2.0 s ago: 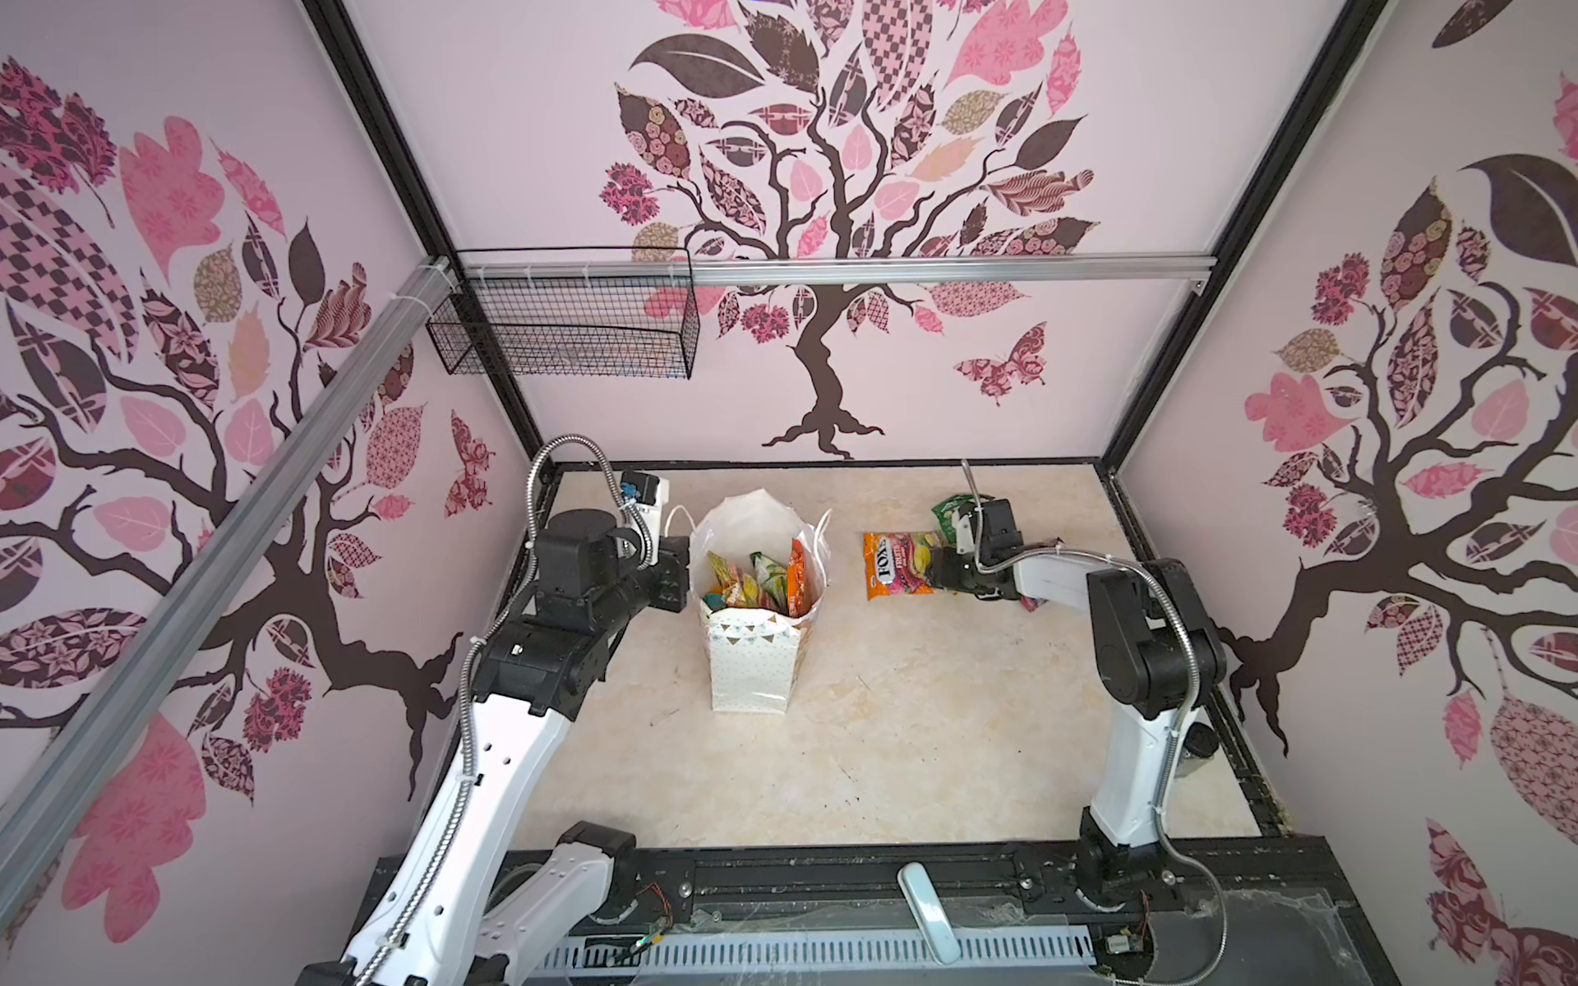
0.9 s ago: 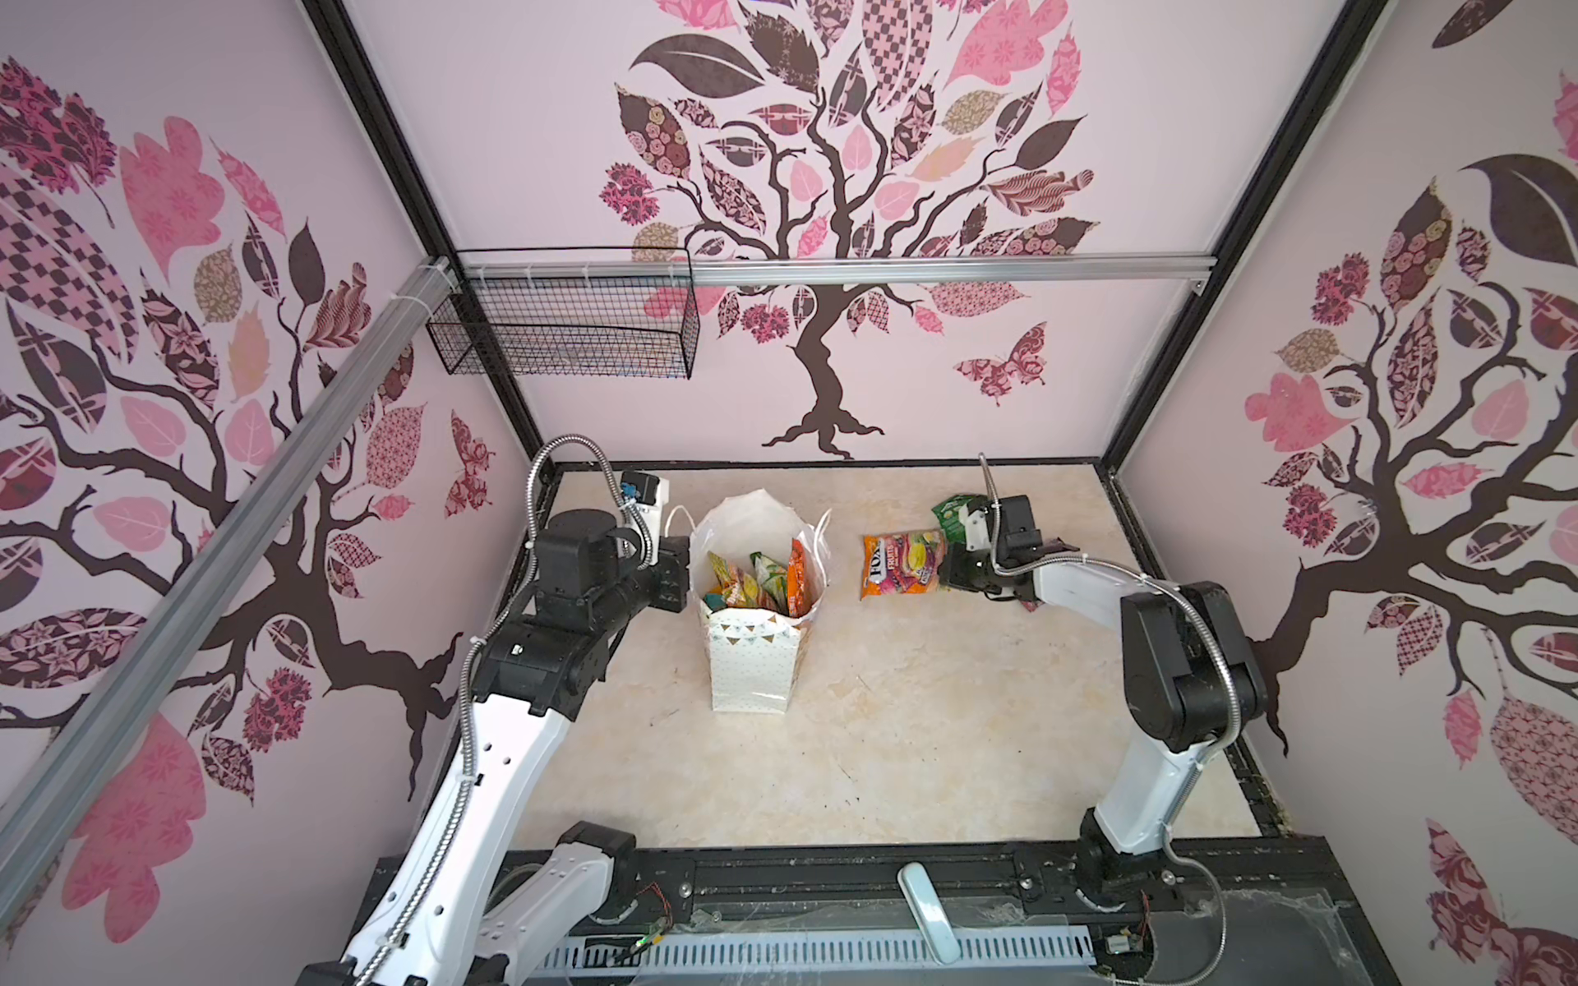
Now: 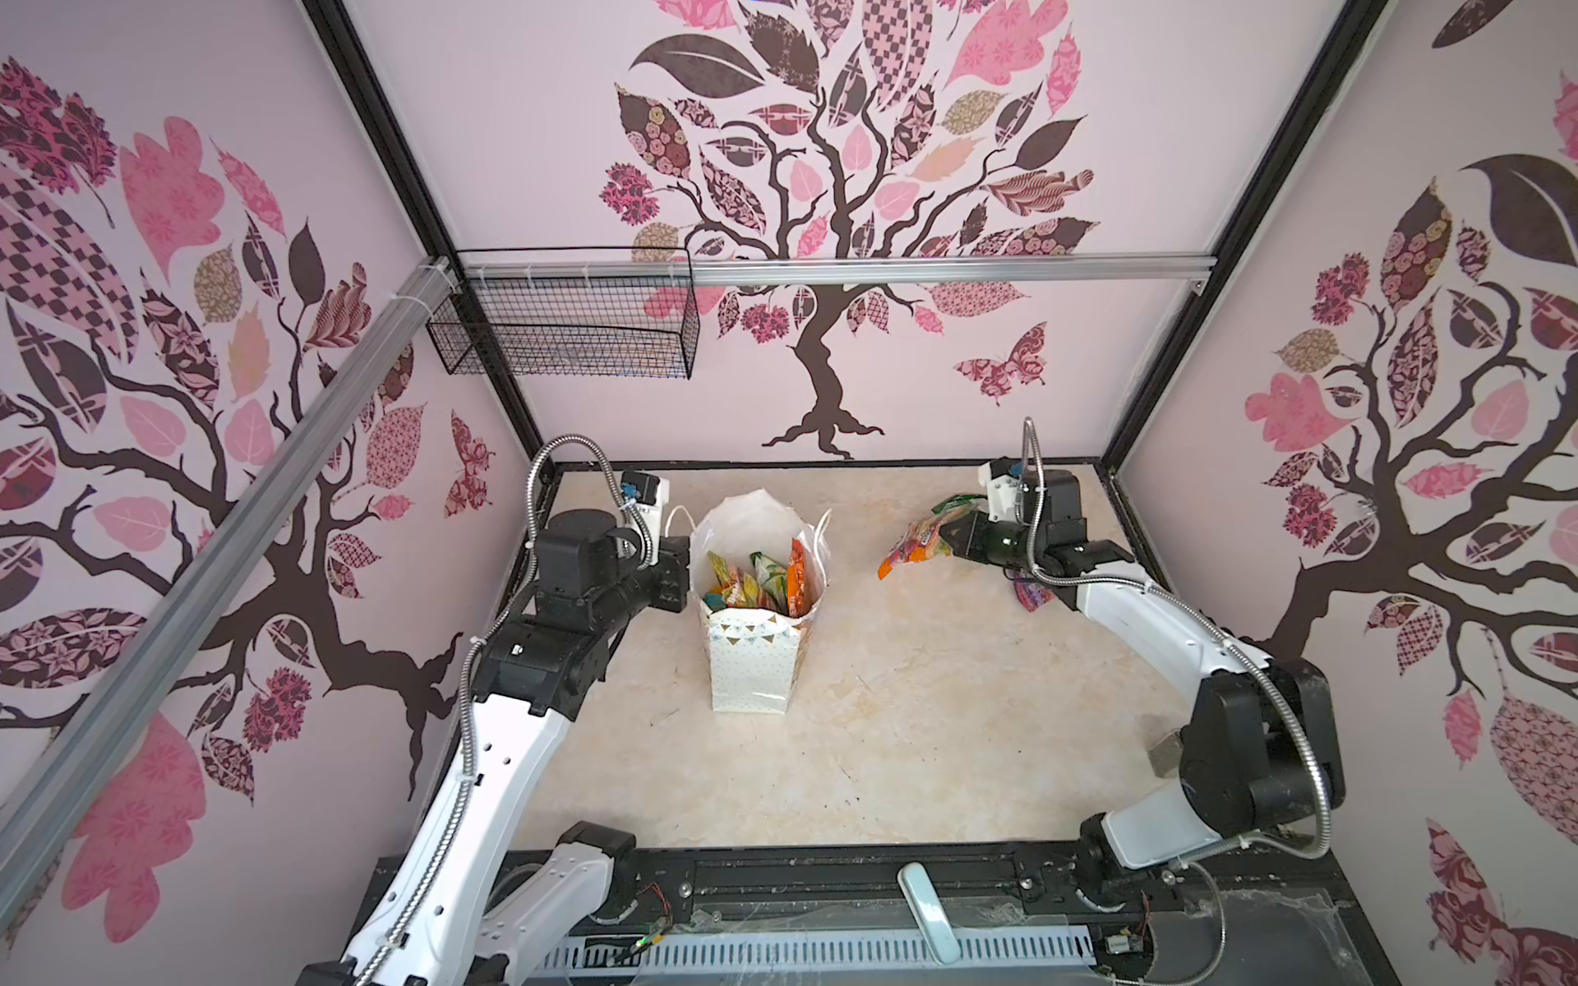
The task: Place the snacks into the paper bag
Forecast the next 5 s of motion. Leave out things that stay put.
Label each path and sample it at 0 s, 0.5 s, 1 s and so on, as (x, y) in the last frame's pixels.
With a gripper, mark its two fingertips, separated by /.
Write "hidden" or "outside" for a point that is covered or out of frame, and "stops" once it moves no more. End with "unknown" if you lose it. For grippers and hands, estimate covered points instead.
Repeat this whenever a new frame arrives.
orange candy packet: (920, 542) (922, 518) (908, 475) (878, 462) (844, 458) (810, 474) (773, 504) (752, 517) (761, 538) (770, 551) (772, 550)
right gripper: (942, 528)/(942, 537) (942, 500)/(942, 508) (930, 459)/(930, 467) (901, 442)/(901, 449) (868, 430)/(868, 437) (827, 442)/(827, 450) (781, 472)/(781, 479) (756, 483)/(756, 491) (757, 484)/(756, 497) (771, 476)/(770, 491) (792, 462)/(795, 479)

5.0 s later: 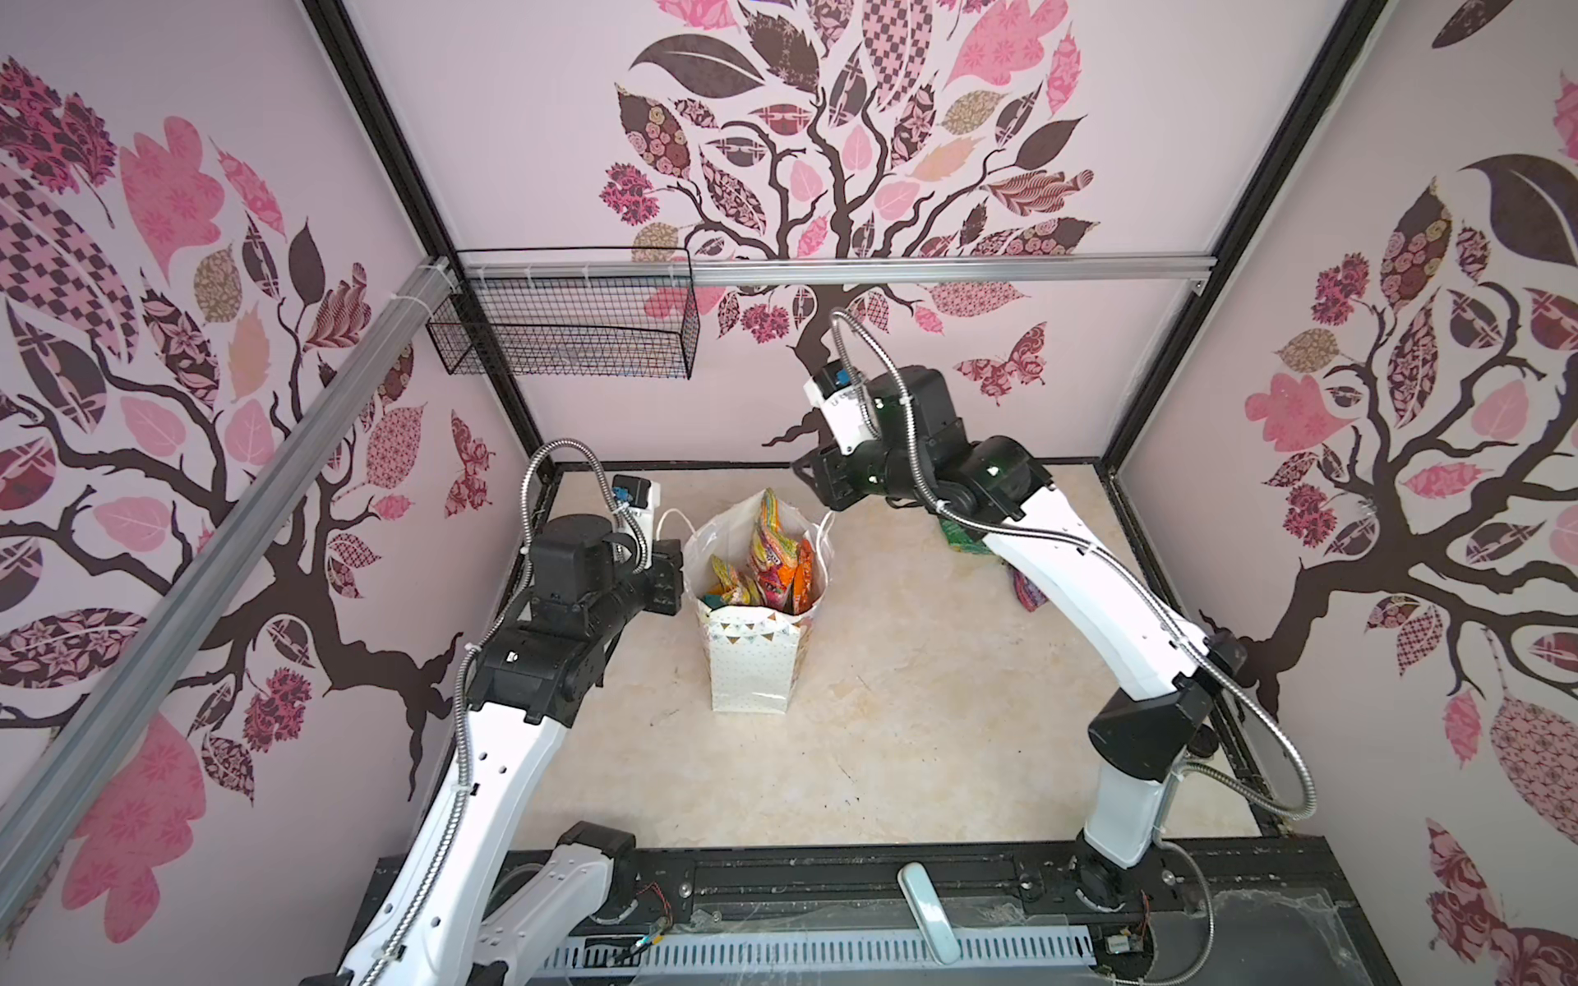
right gripper: (794, 461)/(796, 478) (953, 440)/(958, 464) (969, 487)/(972, 511) (971, 501)/(974, 523) (969, 502)/(976, 525) (934, 493)/(939, 518) (928, 500)/(934, 522) (925, 507)/(932, 529) (954, 535)/(958, 559) (967, 537)/(971, 561) (967, 532)/(971, 556)

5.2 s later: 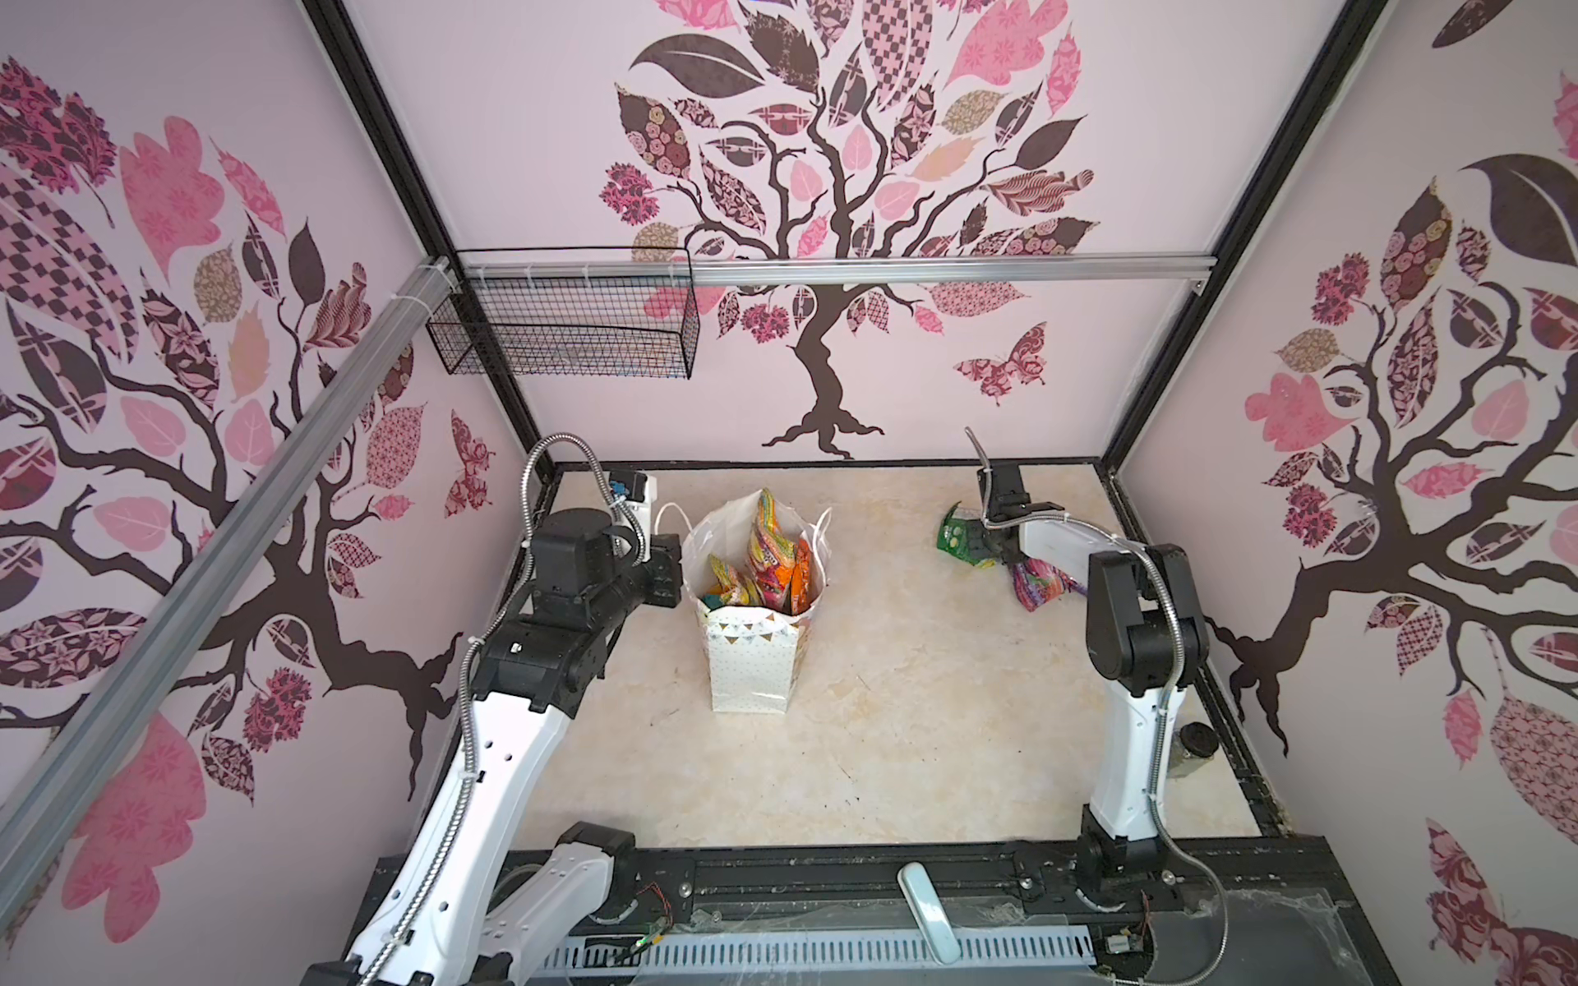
green Fox's candy packet: (971, 537) (971, 537) (971, 535) hidden hidden hidden hidden hidden (966, 506) (930, 466) (863, 444)
right gripper: (967, 532)/(971, 555) (967, 542)/(969, 564) (952, 528)/(957, 552) (932, 534)/(941, 559) (919, 539)/(930, 563) (917, 536)/(929, 561) (925, 526)/(935, 548) (936, 511)/(943, 530) (948, 486)/(951, 501) (939, 444)/(941, 455) (888, 420)/(888, 429)

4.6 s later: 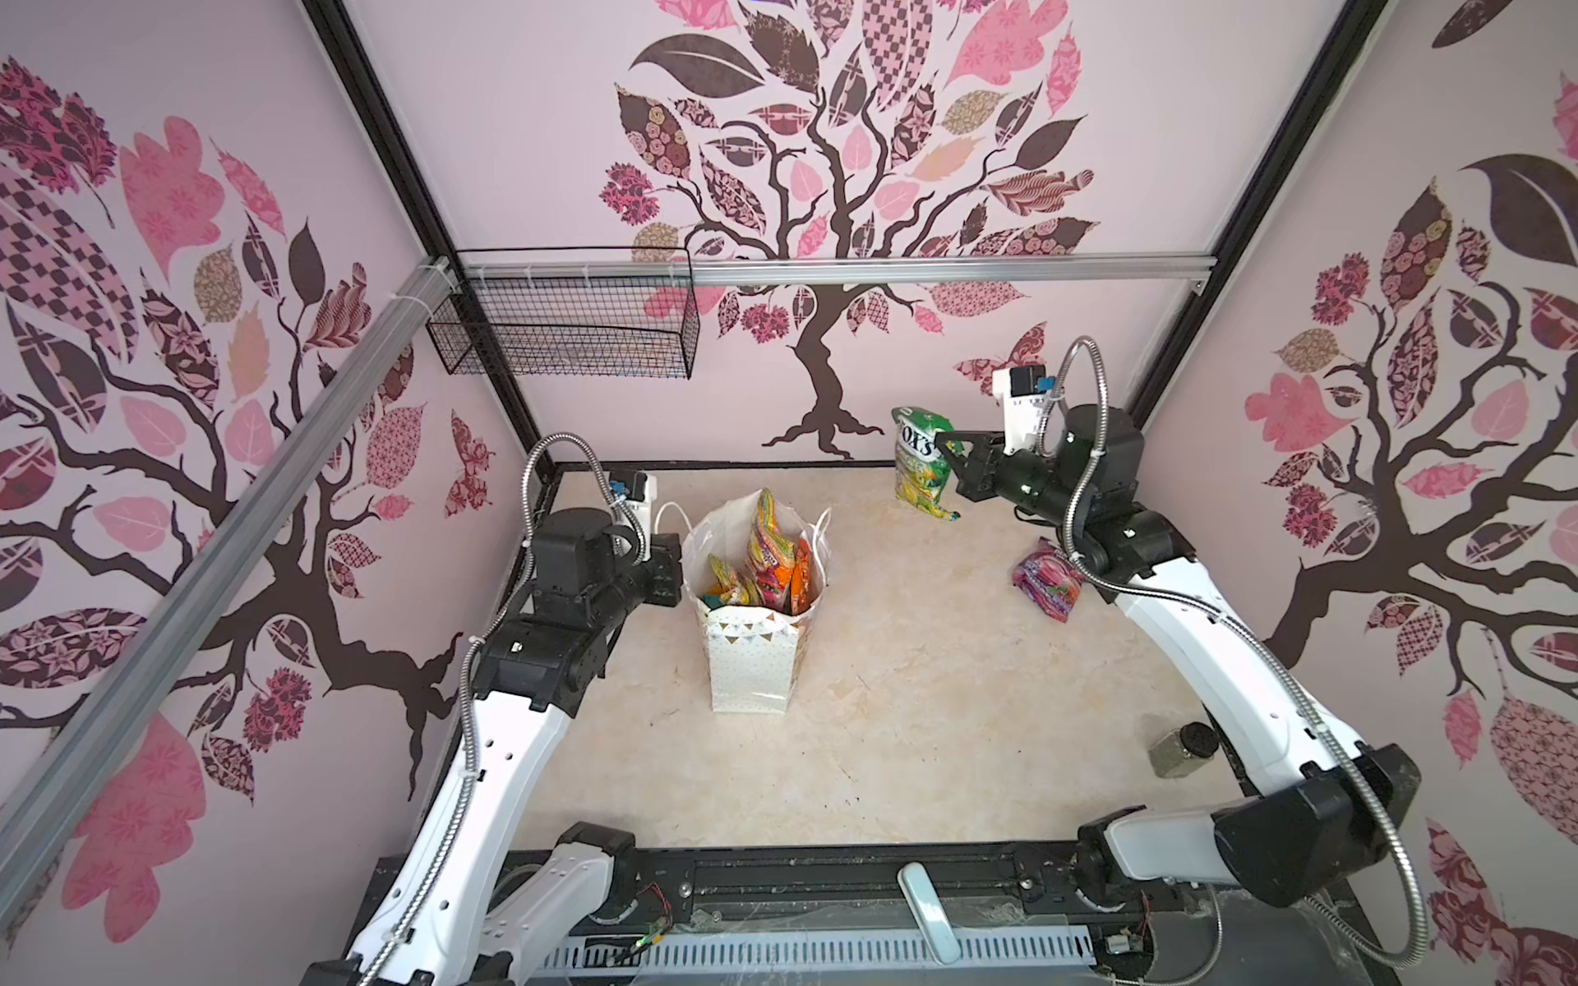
green Fox's candy packet: (925, 461) (853, 441) (759, 523) (741, 547) (737, 547) (735, 556) (730, 561) (727, 564) (727, 564) (731, 572) (732, 579)
left gripper: (678, 550)/(681, 562) (678, 550)/(681, 562) (678, 550)/(681, 562) (678, 550)/(681, 562) (678, 550)/(681, 562) (676, 550)/(678, 562) (659, 528)/(662, 555) (635, 490)/(631, 532) (729, 508)/(724, 546) (766, 527)/(755, 562) (769, 564)/(754, 589)
right gripper: (937, 439)/(939, 449) (880, 417)/(880, 426) (780, 491)/(780, 498) (749, 519)/(749, 527) (737, 523)/(737, 532) (735, 529)/(744, 548) (808, 510)/(823, 541) (902, 504)/(917, 543) (978, 531)/(980, 567) (1007, 543)/(1003, 578) (1023, 547)/(1016, 582)

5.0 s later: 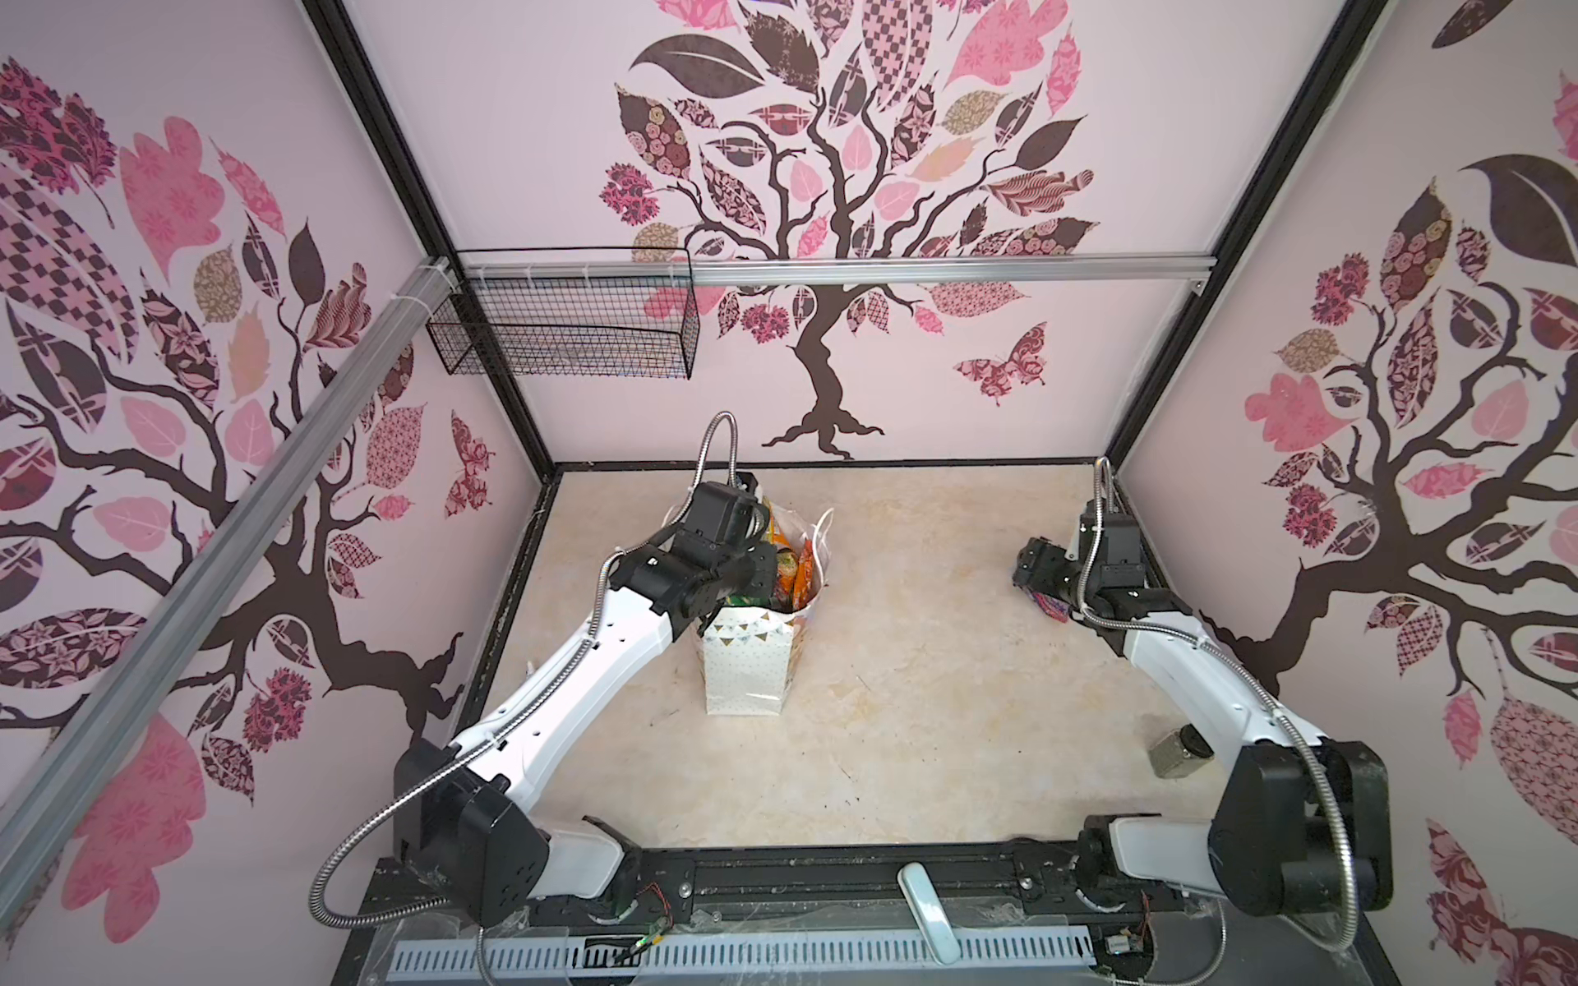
left gripper: (769, 564)/(754, 589) (757, 564)/(745, 589) (685, 530)/(681, 567) (673, 530)/(670, 568) (677, 539)/(672, 576) (672, 544)/(666, 582) (677, 546)/(668, 586) stops
right gripper: (1023, 547)/(1016, 582) (1068, 552)/(1053, 584) (1080, 550)/(1063, 578) (1080, 551)/(1063, 575) (1076, 552)/(1061, 573) (1075, 554)/(1060, 573) (1063, 549)/(1047, 570) (1061, 547)/(1045, 571) (1068, 550)/(1053, 574) (1016, 548)/(1007, 578) (990, 561)/(990, 591)

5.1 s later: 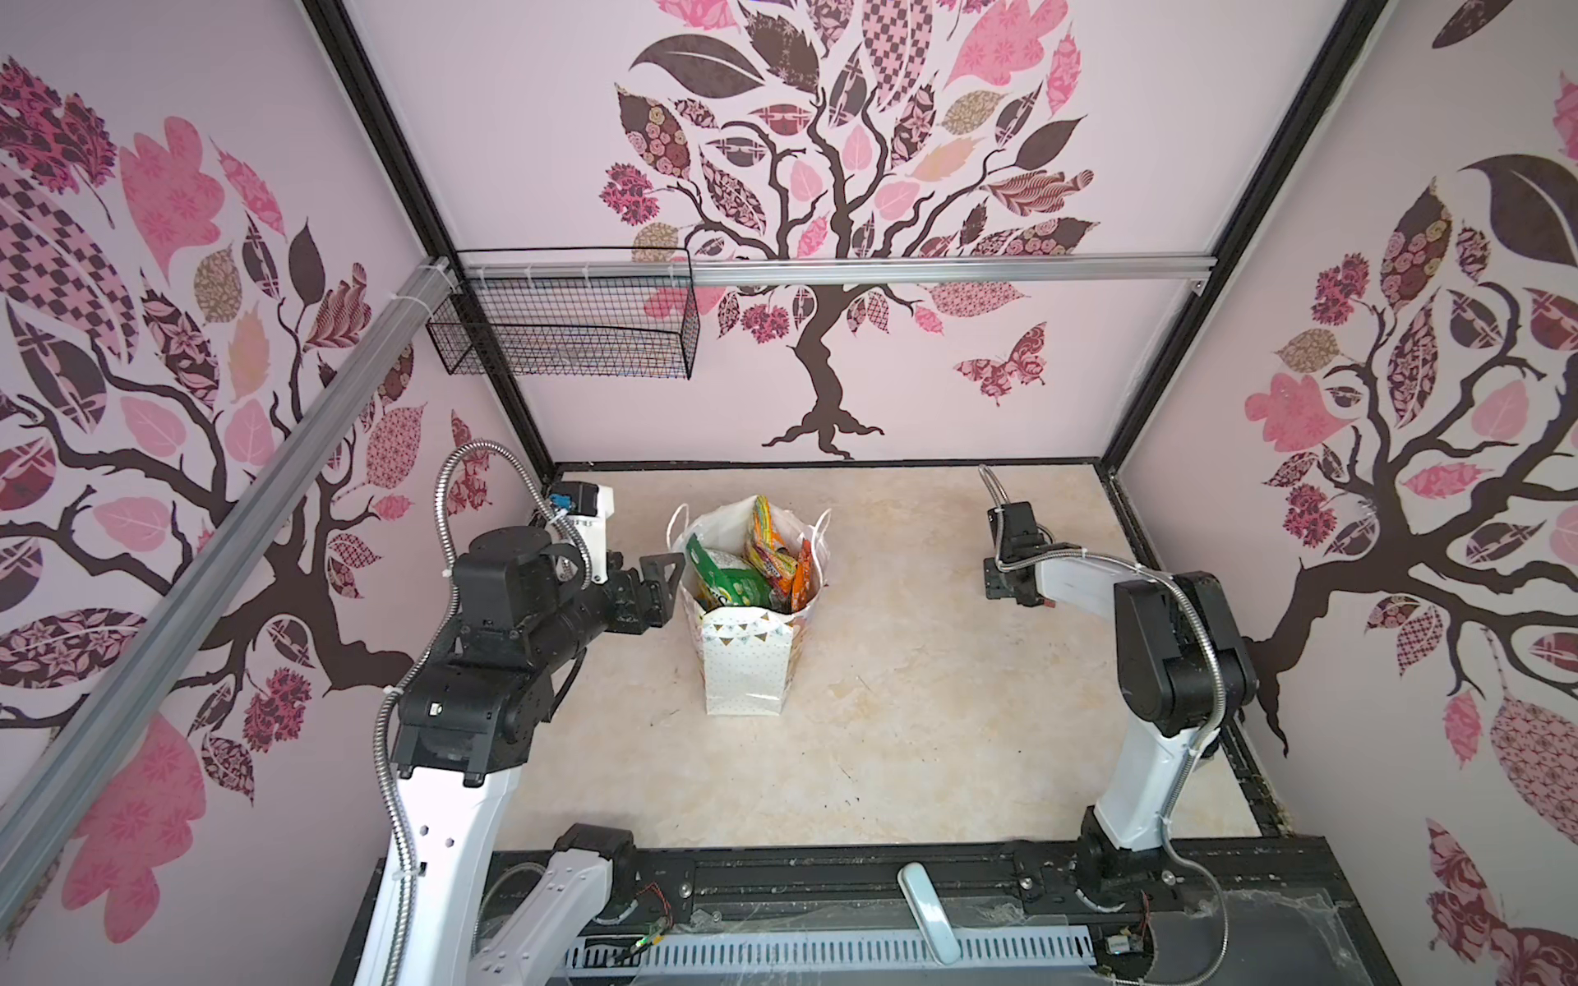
purple candy packet: (1033, 564) (1033, 564) (1026, 551) (989, 485) (910, 475) (806, 513) (767, 531) (752, 559) (747, 577) stops
left gripper: (683, 555)/(673, 594) (688, 552)/(678, 589) (687, 548)/(681, 582) (672, 553)/(672, 573) (664, 556)/(667, 569) (661, 560)/(663, 572) (661, 562)/(663, 574) (661, 562)/(663, 574) (660, 545)/(661, 565) (671, 513)/(667, 550) (732, 527)/(721, 566)
right gripper: (986, 564)/(989, 594) (991, 569)/(993, 592) (990, 557)/(992, 575) (984, 506)/(984, 516) (931, 509)/(930, 518) (843, 547)/(841, 557) (788, 553)/(787, 561) (763, 545)/(770, 558) (792, 528)/(791, 547) (862, 517)/(838, 538) (820, 553)/(809, 568)

